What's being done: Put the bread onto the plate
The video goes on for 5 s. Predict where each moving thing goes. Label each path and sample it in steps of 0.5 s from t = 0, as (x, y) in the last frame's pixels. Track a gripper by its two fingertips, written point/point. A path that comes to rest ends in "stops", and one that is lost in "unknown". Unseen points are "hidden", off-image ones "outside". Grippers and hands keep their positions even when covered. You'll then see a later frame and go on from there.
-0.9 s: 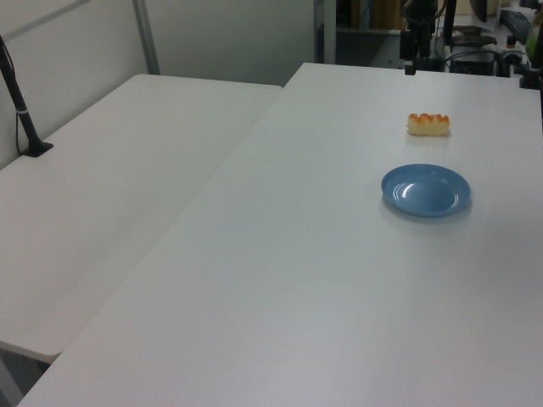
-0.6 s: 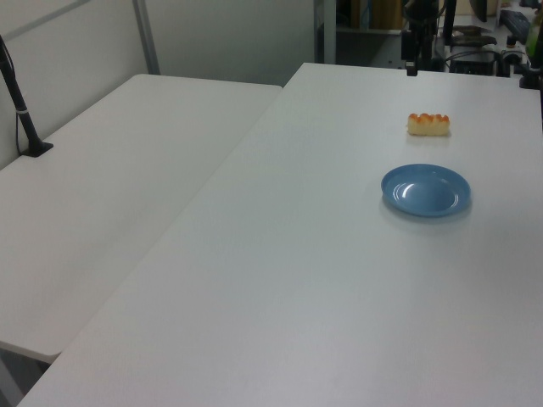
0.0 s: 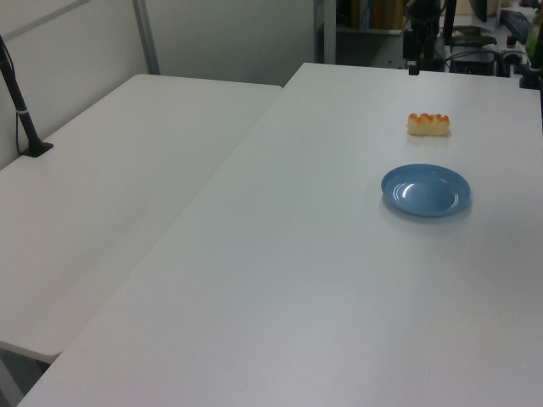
golden bread roll: (428, 125) (428, 125) (428, 125) (428, 125) (428, 125) (428, 125) (426, 124) (412, 118) (405, 145) (424, 176) (425, 179)
gripper: (429, 58)/(415, 75) (427, 62)/(414, 77) (428, 59)/(418, 75) (422, 61)/(412, 77) (426, 88)/(418, 106) (432, 105)/(426, 124) (429, 123)/(426, 132) (413, 120)/(412, 125) (403, 144)/(403, 151) (415, 167)/(417, 179) (410, 130)/(411, 154)

